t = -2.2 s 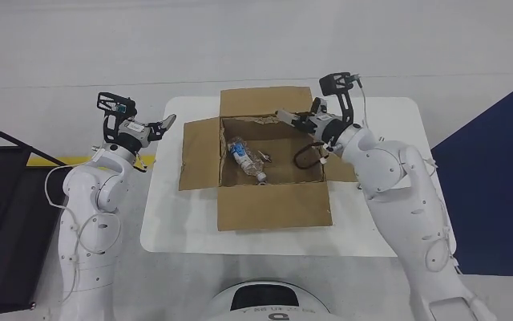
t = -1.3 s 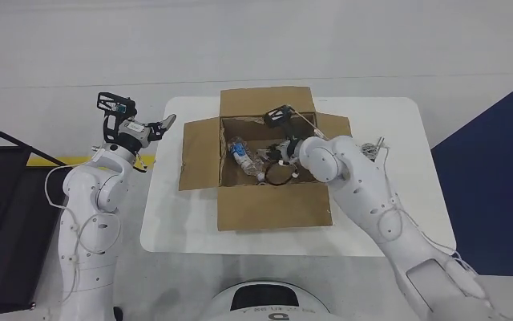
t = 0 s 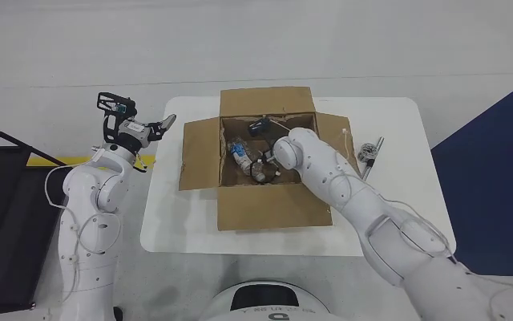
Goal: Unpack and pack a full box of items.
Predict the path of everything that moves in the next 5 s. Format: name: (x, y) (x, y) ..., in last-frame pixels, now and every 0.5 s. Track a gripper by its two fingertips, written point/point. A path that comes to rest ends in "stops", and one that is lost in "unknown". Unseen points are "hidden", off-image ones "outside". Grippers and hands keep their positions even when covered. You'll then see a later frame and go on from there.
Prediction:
small brass fitting: hidden hidden (297, 121) (359, 147) (392, 167) (385, 174) (380, 172) stops
robot's right gripper: (260, 159)/(273, 152) (268, 144)/(270, 143) (294, 125)/(297, 124) (391, 143)/(393, 145) (386, 171)/(388, 173) (381, 169)/(390, 177) (386, 162)/(398, 174) (354, 127)/(370, 131) (305, 127)/(343, 128) (247, 169)/(282, 148) (239, 167)/(272, 146)

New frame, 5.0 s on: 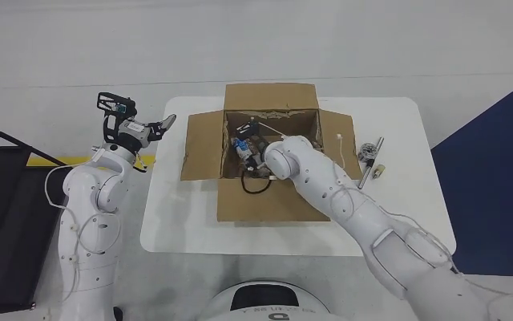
clear plastic bottle: (250, 156) (250, 156) (256, 159) (267, 158) (303, 155) (385, 170) (412, 181) (404, 187) stops
robot's right gripper: (239, 167)/(272, 146) (246, 166)/(267, 154) (245, 161)/(266, 149) (258, 162)/(280, 150) (289, 138)/(314, 129) (411, 163)/(432, 173) (411, 170)/(434, 188) (403, 175)/(430, 191) (394, 171)/(432, 194) (382, 142)/(434, 165) (288, 129)/(336, 121)

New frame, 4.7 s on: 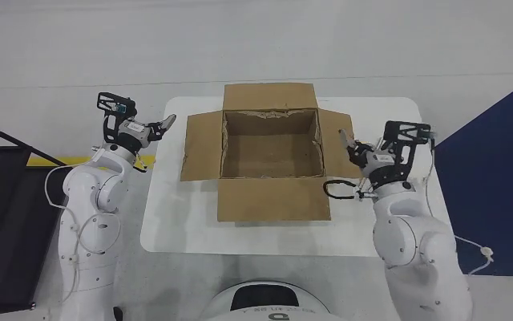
cardboard box: (271, 149) (271, 149) (271, 149) (271, 149) (271, 149) (271, 149) (269, 155) (266, 164) stops
round metal flange: hidden hidden hidden hidden hidden hidden hidden (242, 184) (248, 180) (254, 176) (259, 172)
robot's right gripper: (338, 131)/(393, 136) (288, 130)/(337, 122) (257, 175)/(293, 162) (247, 172)/(265, 161) (242, 167)/(276, 147) (245, 156)/(279, 146) (236, 189)/(252, 180) (234, 190)/(262, 175) (250, 193)/(273, 181) (252, 175)/(259, 173) (261, 163)/(267, 162)

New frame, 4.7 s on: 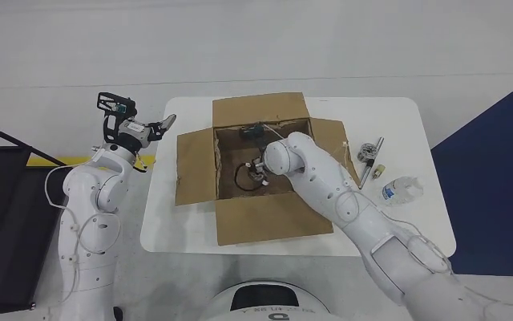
round metal flange: (256, 174) (260, 170) (264, 167) (267, 166) (279, 164) (321, 173) (356, 195) (353, 202) (351, 206) stops
robot's right gripper: (251, 168)/(258, 166) (263, 163)/(270, 162) (262, 166)/(274, 164) (265, 167)/(275, 166) (267, 157)/(272, 157) (329, 165)/(334, 165) (361, 192)/(363, 194) (355, 197)/(358, 200) (355, 201)/(358, 204) (351, 197)/(366, 214) (329, 203)/(344, 199)

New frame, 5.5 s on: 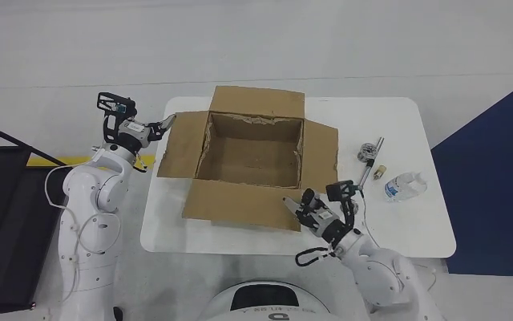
clear plastic bottle: (406, 186) (406, 186) (406, 186) (406, 186) (406, 186) (407, 186) (408, 187) (410, 188) (345, 172) (281, 156) (232, 147)
robot's right gripper: (282, 200)/(304, 193) (324, 206)/(344, 205) (358, 210)/(387, 210) (406, 175)/(457, 200) (405, 165)/(454, 190) (404, 168)/(438, 183) (409, 171)/(434, 182) (420, 172)/(442, 181) (365, 181)/(398, 181) (288, 133)/(308, 130) (276, 129)/(277, 129)

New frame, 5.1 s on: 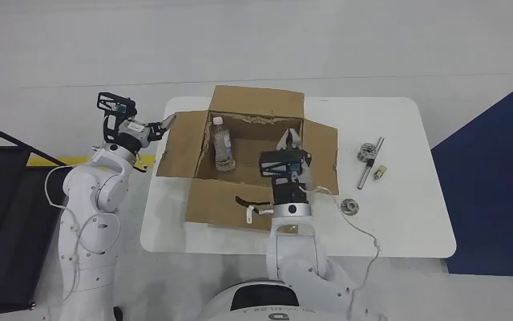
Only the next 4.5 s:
round metal flange: (350, 207) (350, 207) (350, 207) (350, 207) (350, 206) (357, 202) (341, 207) (337, 209) stops
robot's right gripper: (287, 128)/(287, 128) (362, 185)/(383, 185) (336, 202)/(385, 199) (340, 199)/(361, 197) (343, 201)/(359, 199) (354, 194)/(363, 194) (366, 192)/(366, 192) (325, 206)/(360, 201) (323, 205)/(360, 200) (338, 203)/(339, 202)

